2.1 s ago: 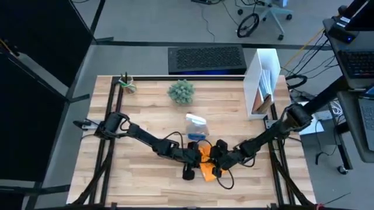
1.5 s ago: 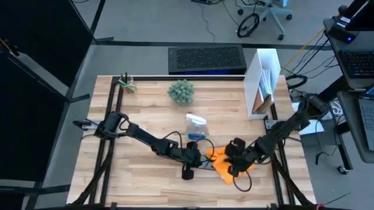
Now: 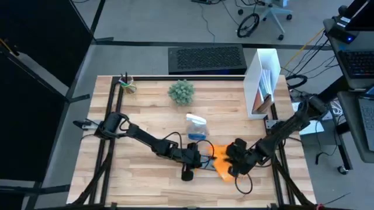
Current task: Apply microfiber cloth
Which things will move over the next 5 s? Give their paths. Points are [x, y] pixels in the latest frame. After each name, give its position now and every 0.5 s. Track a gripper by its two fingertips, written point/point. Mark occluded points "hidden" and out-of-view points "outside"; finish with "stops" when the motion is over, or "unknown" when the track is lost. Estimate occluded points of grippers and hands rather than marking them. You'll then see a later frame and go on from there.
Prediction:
orange microfiber cloth: [227, 163] [212, 158] [223, 165] [226, 169] [217, 169] [213, 171] [215, 176] [221, 181] [229, 186] [228, 170] [228, 167]
smartphone with pink case: [212, 164] [209, 163] [210, 168] [210, 170] [209, 170] [210, 171] [212, 172] [213, 172] [214, 172] [214, 169] [212, 162]
left gripper: [202, 163]/[202, 161] [202, 163]/[202, 161] [202, 163]/[202, 161] [202, 163]/[202, 161] [202, 164]/[202, 161] [202, 164]/[202, 161] [202, 163]/[202, 160] [204, 161]/[204, 158] [205, 160]/[205, 158] [202, 172]/[203, 169] [201, 171]/[201, 169]
right gripper: [224, 160]/[224, 158] [208, 155]/[208, 153] [222, 163]/[223, 160] [226, 167]/[226, 165] [213, 167]/[213, 164] [208, 169]/[207, 166] [215, 174]/[214, 172] [220, 178]/[220, 176] [228, 182]/[228, 180] [223, 169]/[224, 167] [225, 167]/[226, 164]

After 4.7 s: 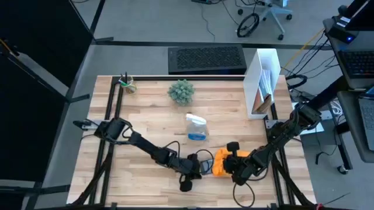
orange microfiber cloth: [229, 162] [228, 170] [230, 170] [227, 163] [216, 170] [209, 170] [212, 181] [208, 175] [204, 174] [204, 181] [206, 189]
smartphone with pink case: [214, 166] [210, 159] [211, 160] [206, 162] [203, 163] [203, 163] [204, 164] [204, 164] [203, 165] [205, 169] [206, 174]
left gripper: [202, 177]/[202, 175] [200, 167]/[201, 165] [203, 159]/[203, 156] [205, 165]/[205, 163] [207, 160]/[207, 158] stops
right gripper: [222, 163]/[223, 161] [227, 169]/[228, 167] [227, 169]/[228, 167] [223, 163]/[224, 161] [216, 168]/[216, 166] [207, 167]/[208, 165] [209, 175]/[210, 173] [205, 170]/[206, 168] [202, 169]/[203, 167] [203, 175]/[204, 173] [204, 182]/[205, 179]

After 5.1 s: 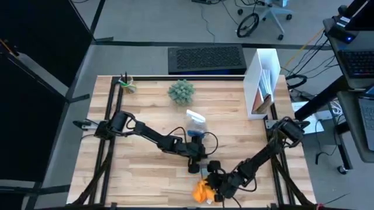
orange microfiber cloth: [207, 191] [214, 180] [214, 174] [213, 195] [212, 180] [231, 164] [217, 169] [213, 172] [212, 172] [215, 160] [213, 170]
smartphone with pink case: [207, 175] [207, 174] [207, 173] [208, 190] [208, 181] [207, 177] stops
left gripper: [207, 157]/[207, 155] [211, 164]/[211, 162] [212, 163]/[212, 161] [211, 162]/[211, 160] [211, 161]/[211, 158] [207, 163]/[207, 161] [207, 185]/[208, 183] [210, 190]/[211, 187] stops
right gripper: [205, 183]/[205, 181] [217, 177]/[218, 175] [212, 170]/[213, 168] [212, 187]/[212, 185] [214, 176]/[214, 174] [233, 163]/[234, 161] [216, 165]/[217, 163] [210, 172]/[210, 169] [208, 171]/[209, 169] [210, 158]/[212, 156] [214, 172]/[214, 169]

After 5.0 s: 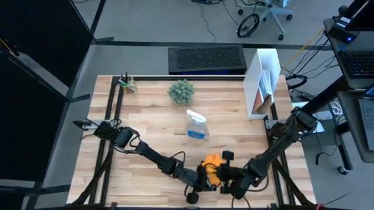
orange microfiber cloth: [213, 170] [212, 173] [212, 167] [216, 162] [228, 180] [240, 198] [229, 191] [218, 184] [215, 187] [217, 191] [218, 188]
smartphone with pink case: [209, 176] [208, 176] [209, 174] [211, 173] [214, 172] [216, 172] [217, 172] [218, 172] [218, 173] stops
left gripper: [212, 190]/[213, 187] [211, 190]/[212, 187] [212, 188]/[212, 185] [212, 185]/[213, 183] [211, 184]/[212, 182] [210, 183]/[210, 180] [219, 171]/[220, 169] [223, 166]/[224, 163] stops
right gripper: [214, 172]/[214, 169] [208, 175]/[209, 173] [207, 169]/[208, 167] [210, 164]/[211, 162] [225, 179]/[226, 177] [240, 194]/[240, 192] [230, 191]/[231, 189] [217, 178]/[217, 176] [213, 180]/[214, 178] [216, 186]/[216, 184] [218, 184]/[218, 182]

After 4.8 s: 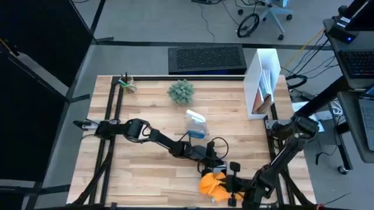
orange microfiber cloth: [218, 187] [218, 189] [218, 192] [226, 195] [246, 181] [251, 178] [250, 181] [250, 180] [248, 181] stops
left gripper: [224, 164]/[224, 162] [224, 164]/[225, 162] [224, 164]/[225, 162] [224, 164]/[225, 161] [224, 164]/[224, 162] [223, 166]/[223, 164] [217, 171]/[218, 168] [212, 177]/[213, 175] stops
right gripper: [219, 183]/[219, 181] [217, 185]/[217, 183] [216, 188]/[217, 186] [224, 190]/[225, 188] [244, 175]/[245, 172] [247, 177]/[251, 171] [245, 177]/[252, 166] [243, 173]/[249, 162] [226, 182]/[235, 172] [219, 188]/[228, 178] [220, 186]/[227, 177]

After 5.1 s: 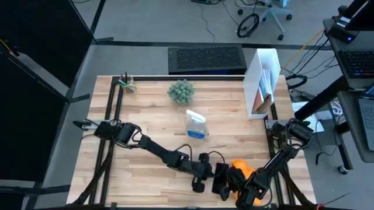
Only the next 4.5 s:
smartphone with pink case: [220, 178] [221, 177] [225, 177] [223, 172] [221, 176] [221, 167] [221, 159] [217, 149] [207, 137] [196, 125]
left gripper: [214, 177]/[214, 174] [214, 176]/[214, 174] [207, 174]/[208, 172] [198, 169]/[200, 164] [200, 178]/[201, 170] [206, 173]/[205, 163] [212, 167]/[209, 155] [212, 158]/[208, 147] [202, 145]/[198, 136] [191, 131]/[189, 126]
right gripper: [222, 185]/[226, 177] [221, 180]/[223, 177] [224, 179]/[226, 176] [221, 174]/[222, 171] [221, 171]/[219, 168] [220, 162]/[218, 159] [220, 154]/[218, 151] [219, 150]/[218, 146] [217, 155]/[218, 147] [215, 159]/[218, 148]

